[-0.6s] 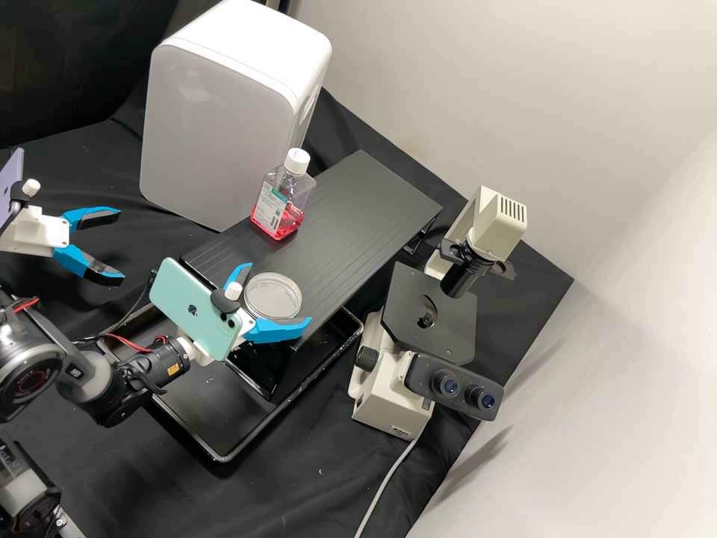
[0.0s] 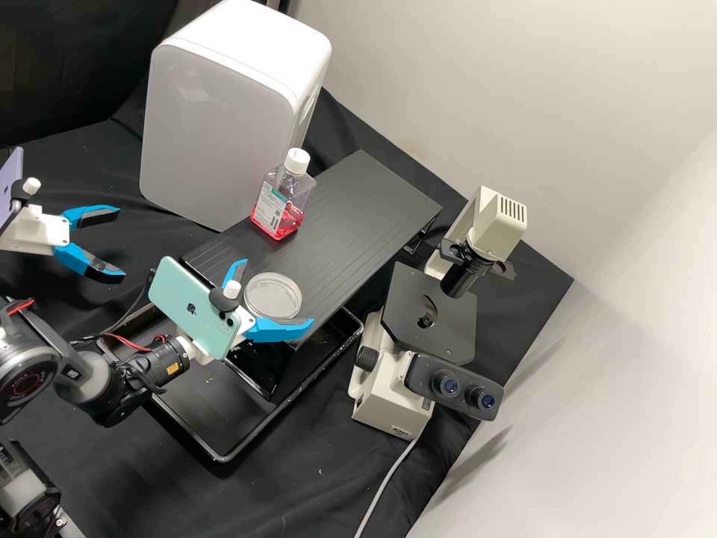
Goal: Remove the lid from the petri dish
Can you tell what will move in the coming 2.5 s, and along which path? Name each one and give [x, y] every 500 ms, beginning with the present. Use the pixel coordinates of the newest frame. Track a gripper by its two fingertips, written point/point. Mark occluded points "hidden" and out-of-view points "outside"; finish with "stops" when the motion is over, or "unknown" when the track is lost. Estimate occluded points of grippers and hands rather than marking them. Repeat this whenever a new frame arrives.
clear petri dish lid: [272, 296] [272, 296] [277, 298] [279, 300] [280, 295] [273, 279]
robot's right gripper: [302, 314]/[257, 271] [301, 312]/[259, 273] [304, 316]/[263, 276] [305, 306]/[263, 264] [275, 267]/[228, 232] [271, 272]/[225, 238]

